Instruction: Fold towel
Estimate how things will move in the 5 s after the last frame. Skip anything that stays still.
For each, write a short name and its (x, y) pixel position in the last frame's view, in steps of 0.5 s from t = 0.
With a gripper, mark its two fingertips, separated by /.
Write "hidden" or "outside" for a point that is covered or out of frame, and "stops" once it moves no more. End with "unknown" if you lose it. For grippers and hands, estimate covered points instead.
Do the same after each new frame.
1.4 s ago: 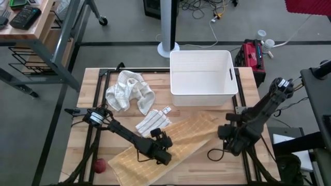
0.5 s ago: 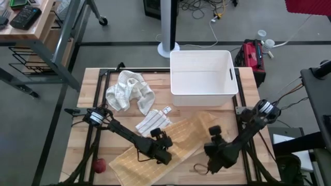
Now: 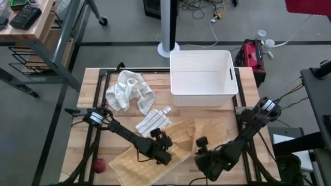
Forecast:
robot's left gripper: (166, 142)/(166, 142) (166, 141)/(166, 141) (167, 141)/(167, 141) (167, 141)/(167, 141) (167, 141)/(167, 141) (167, 141)/(167, 141) (166, 141)/(166, 141) (166, 141)/(166, 141) (166, 142)/(166, 142) (162, 147)/(162, 147) (154, 161)/(154, 161)
robot's right gripper: (196, 155)/(195, 153) (197, 155)/(196, 147) (194, 152)/(193, 144) (201, 141)/(202, 134) (200, 139)/(203, 134) (197, 140)/(199, 136) (204, 136)/(204, 136) (222, 126)/(222, 126) (226, 126)/(227, 123) (211, 140)/(211, 134) (202, 130)/(203, 128)

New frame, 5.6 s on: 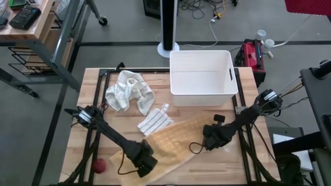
yellow checked towel: (165, 148) (170, 148) (170, 148) (170, 147) (170, 147) (170, 147) (172, 147) (172, 147) (172, 147) (171, 147) (169, 149)
folded striped cloth: (155, 122) (160, 118) stops
robot's left gripper: (137, 162)/(137, 162) (126, 146)/(126, 146) (132, 156)/(132, 156) (127, 174)/(128, 174) (127, 167)/(129, 173) (126, 167)/(126, 167) (122, 170)/(122, 170) (131, 175)/(131, 176) (132, 166)/(135, 173) (133, 166)/(134, 168) (132, 174)/(132, 174)
robot's right gripper: (214, 129)/(214, 129) (220, 142)/(220, 142) (217, 140)/(217, 140) (216, 156)/(215, 155) (218, 167)/(215, 161) (216, 157)/(216, 157) (223, 160)/(223, 160) (222, 159)/(222, 159) (220, 154)/(220, 154) (219, 153)/(219, 153) (223, 149)/(223, 149)

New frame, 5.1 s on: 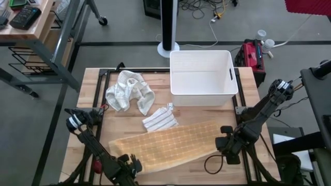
robot's left gripper: (133, 175)/(133, 175) (134, 177)/(134, 178) (135, 179)/(136, 180) (135, 177)/(136, 179) (136, 172)/(136, 172) (130, 162)/(130, 162) (140, 173)/(140, 175) (138, 170)/(140, 177) (133, 165)/(135, 169) (124, 162)/(124, 162) (123, 155)/(123, 155)
robot's right gripper: (223, 149)/(223, 149) (222, 148)/(222, 148) (221, 147)/(221, 147) (221, 147)/(221, 147) (221, 147)/(221, 147) (221, 147)/(221, 147) (220, 143)/(220, 143) (220, 143)/(220, 143) (219, 143)/(219, 143) (223, 137)/(223, 137) (221, 122)/(221, 122)

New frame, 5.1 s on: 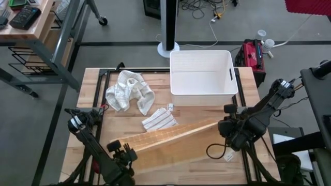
yellow checked towel: (172, 146) (174, 145) (177, 141) (181, 138) (179, 141) (177, 144) (175, 146) stops
robot's left gripper: (123, 154)/(123, 154) (117, 144)/(117, 144) (110, 138)/(110, 138) (111, 137)/(111, 137) (108, 134)/(108, 134) (106, 133)/(106, 133) (109, 143)/(109, 143) (115, 154)/(115, 154) (116, 160)/(116, 160) (121, 166)/(122, 167) (118, 171)/(121, 174)
robot's right gripper: (221, 121)/(221, 121) (219, 111)/(219, 111) (221, 101)/(221, 101) (226, 97)/(226, 97) (225, 105)/(225, 105) (226, 111)/(226, 111) (229, 134)/(229, 134) (234, 148)/(234, 148) (234, 156)/(234, 156) (233, 160)/(233, 158) (239, 161)/(237, 157)

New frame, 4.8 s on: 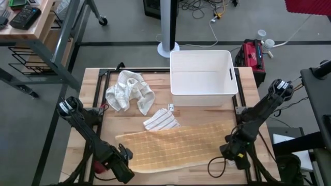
robot's left gripper: (121, 169)/(123, 172) (118, 172)/(121, 175) (110, 145)/(113, 146) (114, 139)/(117, 140) (118, 140)/(121, 141) (119, 140)/(119, 140) (113, 135)/(115, 135) (115, 136)/(119, 137) (118, 137)/(122, 137) (122, 134)/(123, 134) (122, 125)/(122, 125)
robot's right gripper: (237, 162)/(236, 158) (231, 143)/(231, 139) (230, 138)/(230, 135) (228, 139)/(228, 135) (228, 139)/(228, 135) (229, 136)/(229, 135) (231, 124)/(232, 124) (231, 125)/(231, 124) (230, 125)/(231, 124) (227, 128)/(227, 127) (226, 129)/(226, 128)

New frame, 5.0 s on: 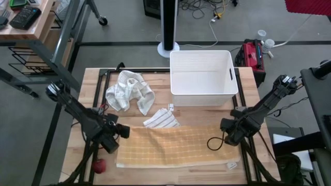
yellow checked towel: (176, 147) (174, 145) (173, 146) (172, 146) (172, 146) (169, 144) (169, 144) (169, 143) (169, 143) (170, 146) (171, 148)
folded striped cloth: (161, 121) (161, 119) (158, 119) (156, 119) (156, 119) (156, 118) (156, 118) (155, 117) (155, 118) (154, 120) (154, 121)
robot's left gripper: (122, 125)/(122, 125) (117, 121)/(117, 121) (114, 129)/(114, 129) (132, 136)/(133, 136) (134, 141)/(134, 141) (133, 138)/(133, 138) (133, 138)/(133, 138) (133, 138)/(133, 138) (133, 138)/(133, 138) (131, 145)/(131, 145) (128, 145)/(128, 145)
robot's right gripper: (226, 129)/(226, 128) (222, 134)/(222, 134) (213, 141)/(213, 141) (221, 140)/(221, 140) (229, 149)/(229, 149) (231, 159)/(230, 155) (225, 160)/(224, 154) (233, 158)/(233, 157) (223, 150)/(223, 149) (226, 157)/(226, 157) (223, 155)/(223, 155)

